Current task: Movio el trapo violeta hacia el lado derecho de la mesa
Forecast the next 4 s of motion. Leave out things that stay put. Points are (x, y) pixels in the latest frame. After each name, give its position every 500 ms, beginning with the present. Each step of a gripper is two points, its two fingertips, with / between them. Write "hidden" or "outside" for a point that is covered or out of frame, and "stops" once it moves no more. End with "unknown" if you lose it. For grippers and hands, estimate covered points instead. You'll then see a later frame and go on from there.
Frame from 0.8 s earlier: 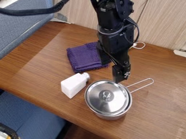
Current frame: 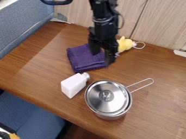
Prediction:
purple folded cloth: (87, 57) (87, 57) (87, 57) (88, 58) (105, 65) (124, 73) (131, 77) (136, 80) (139, 82)
steel pan with lid: (110, 99) (110, 99) (110, 99) (110, 99) (110, 99) (112, 101) (112, 102) (112, 103) (112, 104)
yellow plush duck: (122, 45) (122, 45) (122, 45) (122, 45) (128, 47) (133, 47) (134, 47) (135, 47) (136, 47)
black robot gripper: (94, 55)/(108, 66) (85, 50)/(98, 60) (80, 52)/(93, 60) (82, 54)/(96, 62) (98, 61)/(112, 70) (117, 68)/(132, 79) (124, 72)/(139, 83) (129, 75)/(145, 87) (132, 77)/(148, 89)

